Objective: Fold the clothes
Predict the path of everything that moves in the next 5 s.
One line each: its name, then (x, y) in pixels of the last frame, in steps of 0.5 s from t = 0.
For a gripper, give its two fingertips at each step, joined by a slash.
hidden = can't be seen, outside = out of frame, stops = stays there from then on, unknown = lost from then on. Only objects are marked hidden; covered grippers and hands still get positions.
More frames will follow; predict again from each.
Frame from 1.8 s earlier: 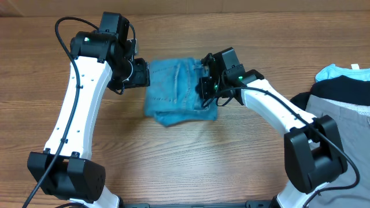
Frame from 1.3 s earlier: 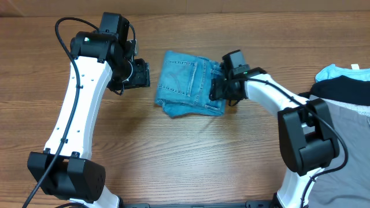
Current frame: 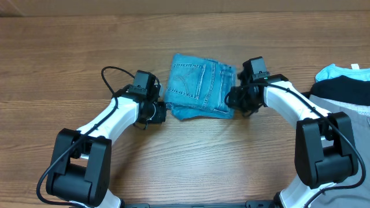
folded blue jeans: (201, 87) (201, 87) (201, 87) (184, 66) (107, 62) (91, 60) (93, 58) (96, 52) (93, 49) (91, 49) (82, 47)
robot's left gripper: (158, 116)/(162, 116) (148, 78)/(169, 76) (172, 86)/(182, 83) (169, 70)/(170, 69) (74, 65)/(77, 61) (54, 94)/(56, 90) (91, 90)/(91, 90) (97, 87)/(97, 87) (126, 74)/(129, 73) (120, 56)/(120, 56) (113, 52)/(113, 52)
robot's right gripper: (230, 105)/(230, 105) (230, 88)/(241, 90) (225, 89)/(236, 91) (225, 90)/(236, 92) (226, 92)/(237, 94) (225, 91)/(237, 93) (225, 90)/(236, 92) (225, 89)/(236, 91) (225, 88)/(236, 91) (226, 89)/(238, 92) (227, 96)/(238, 99)

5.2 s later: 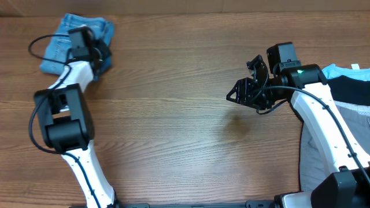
robot's left gripper: (99, 47)/(99, 47) (90, 52)/(96, 48) (65, 64)/(65, 64) (84, 71)/(84, 71) (76, 76)/(82, 73) (71, 87)/(105, 84) (69, 135)/(111, 132) stops
robot's right gripper: (227, 99)/(239, 102) (227, 96)/(238, 99) (226, 93)/(237, 96) (226, 95)/(237, 98) (225, 91)/(236, 93) (233, 69)/(248, 67) (256, 103)/(284, 89) (254, 118)/(281, 107) (262, 114)/(294, 108) (269, 113)/(306, 104) (262, 122)/(294, 115)

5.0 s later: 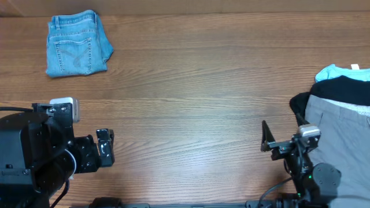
robot's left gripper: (70, 136)/(111, 131) (70, 136)/(111, 131) (70, 136)/(111, 131) (70, 136)/(111, 131) (46, 94)/(91, 86) (70, 126)/(109, 123) (95, 127)/(127, 127) (102, 128)/(132, 128) stops
robot's right gripper: (262, 122)/(294, 115) (256, 123)/(286, 114) stops

